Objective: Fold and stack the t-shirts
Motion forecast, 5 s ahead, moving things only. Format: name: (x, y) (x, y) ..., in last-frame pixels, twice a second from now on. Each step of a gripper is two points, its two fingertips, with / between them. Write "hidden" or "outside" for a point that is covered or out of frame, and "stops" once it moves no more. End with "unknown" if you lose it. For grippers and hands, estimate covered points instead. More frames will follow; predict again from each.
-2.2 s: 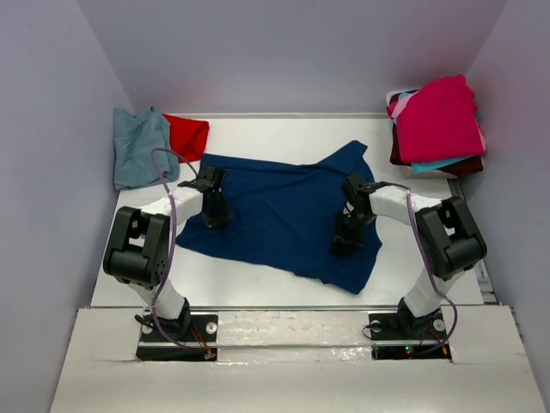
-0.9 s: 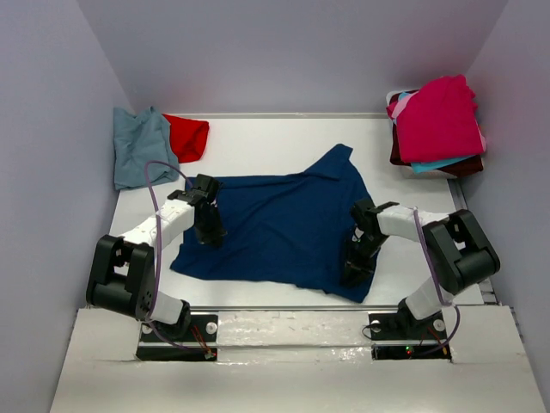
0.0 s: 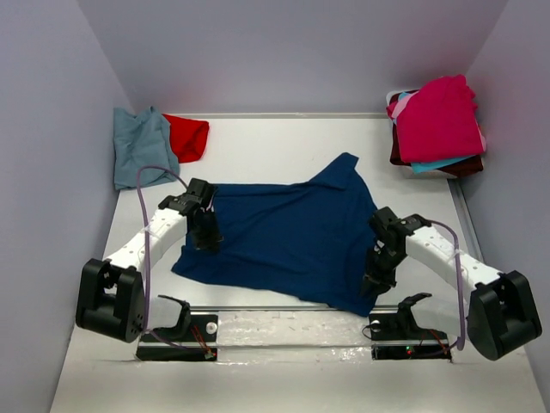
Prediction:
robot's left gripper: (218, 250)/(218, 250) (210, 231)/(232, 225) (206, 201)/(226, 193) (198, 194)/(216, 185) (184, 195)/(202, 185) (184, 196)/(199, 185) (187, 197)/(201, 187) (194, 194)/(195, 193) (194, 190)/(194, 190) (192, 174)/(192, 174) (193, 173)/(193, 173)
robot's right gripper: (359, 295)/(366, 298) (339, 237)/(351, 241) (324, 175)/(335, 180) (327, 170)/(336, 175) (327, 181)/(336, 187) (326, 189)/(335, 194) stops

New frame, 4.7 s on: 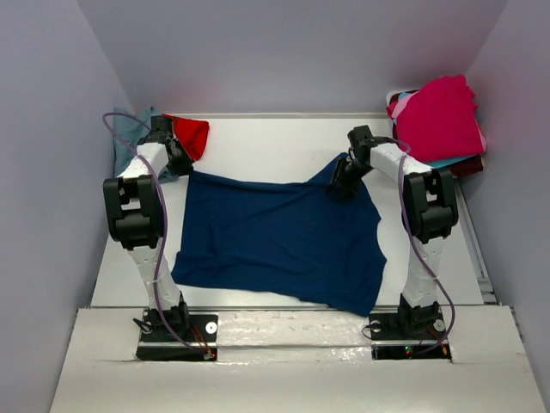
robot's right gripper: (326, 195)/(335, 200) (326, 180)/(339, 186) (329, 175)/(342, 182) (330, 187)/(344, 194) (331, 188)/(343, 194) (333, 179)/(341, 183) (337, 181)/(337, 181) (333, 165)/(333, 165) (319, 152)/(319, 152) (306, 146)/(313, 149) (308, 150)/(323, 157)

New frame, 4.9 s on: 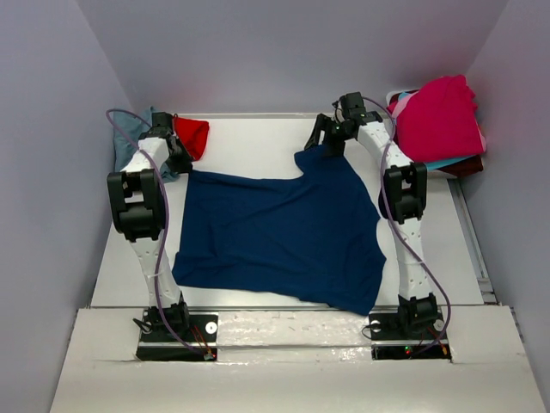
robot's left gripper: (191, 171)/(191, 171) (191, 169)/(192, 168) (194, 158)/(194, 158) (187, 170)/(203, 160) (199, 168)/(215, 159) (204, 184)/(210, 182) (201, 196)/(203, 195) (200, 198)/(202, 197) (198, 204)/(200, 203) (198, 202)/(202, 200) (200, 197)/(204, 195)
robot's right gripper: (306, 148)/(321, 155) (313, 158)/(329, 165) (317, 164)/(333, 171) (320, 166)/(337, 173) (328, 168)/(341, 173) (336, 176)/(339, 177) (339, 178)/(342, 179) (342, 180)/(344, 181) (351, 180)/(353, 180) (343, 177)/(353, 181) (342, 177)/(351, 181)

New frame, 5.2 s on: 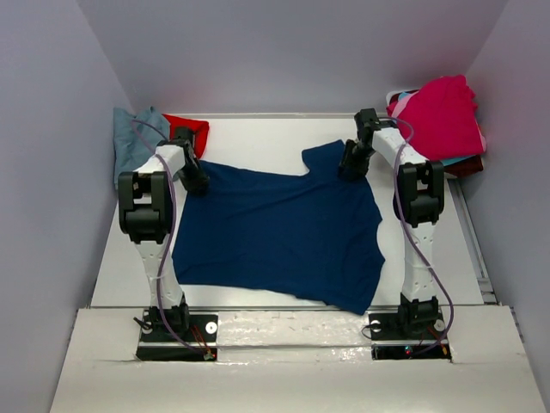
navy blue t-shirt: (285, 228) (285, 219) (286, 217) (286, 217) (285, 217) (285, 217) (285, 217) (287, 214) (288, 211) (290, 194) (293, 181)
robot's left gripper: (201, 195)/(205, 192) (204, 187)/(208, 185) (202, 184)/(216, 177) (191, 170)/(208, 161) (205, 207)/(215, 203) (206, 211)/(212, 208) (206, 217)/(212, 214) (208, 226)/(214, 223) (213, 212)/(220, 209) (215, 205)/(223, 201) (217, 186)/(230, 180)
robot's right gripper: (340, 175)/(350, 179) (337, 164)/(348, 169) (339, 161)/(355, 170) (339, 153)/(357, 161) (338, 209)/(341, 210) (339, 222)/(341, 222) (348, 235)/(350, 236) (350, 243)/(351, 243) (339, 221)/(341, 222) (344, 199)/(346, 200) (338, 175)/(347, 178)

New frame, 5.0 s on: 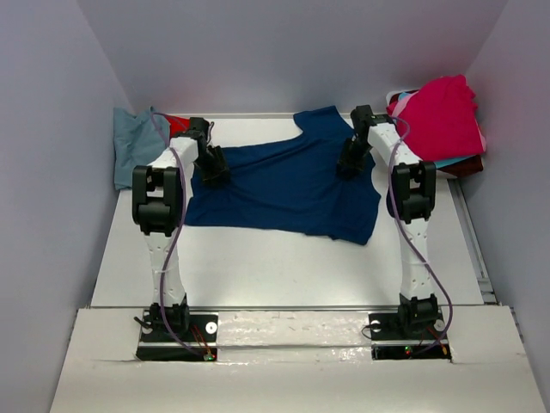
robot's left gripper: (217, 186)/(230, 180) (212, 174)/(227, 168) (214, 177)/(229, 171) (215, 181)/(230, 175) (215, 182)/(230, 176) (215, 183)/(230, 177) (215, 183)/(230, 178) (215, 185)/(230, 180) (216, 187)/(231, 182) (218, 189)/(231, 184) (224, 181)/(233, 178)
robot's right gripper: (338, 175)/(347, 178) (337, 167)/(352, 172) (342, 258)/(350, 259) (333, 265)/(340, 267) (326, 248)/(339, 250) (327, 238)/(339, 240) (337, 237)/(337, 237) (342, 225)/(342, 225) (349, 233)/(349, 233) (349, 243)/(349, 243) (348, 246)/(348, 246)

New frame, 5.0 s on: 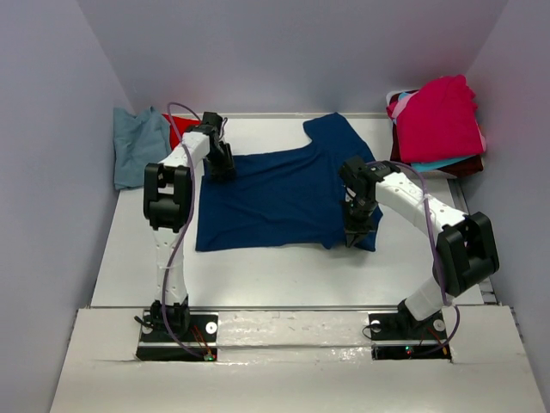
navy blue t-shirt: (295, 190) (296, 191) (299, 194) (300, 197) (301, 198) (301, 201) (297, 204) (291, 207) (291, 215) (294, 226) (294, 226)
robot's right gripper: (348, 246)/(348, 246) (350, 250)/(350, 250) (354, 260)/(354, 260) (354, 264)/(354, 264) (353, 263)/(353, 263) (348, 265)/(348, 265) (343, 246)/(343, 246) (346, 234)/(346, 234) (336, 235)/(343, 238) (319, 206)/(333, 213) (346, 165)/(357, 174)

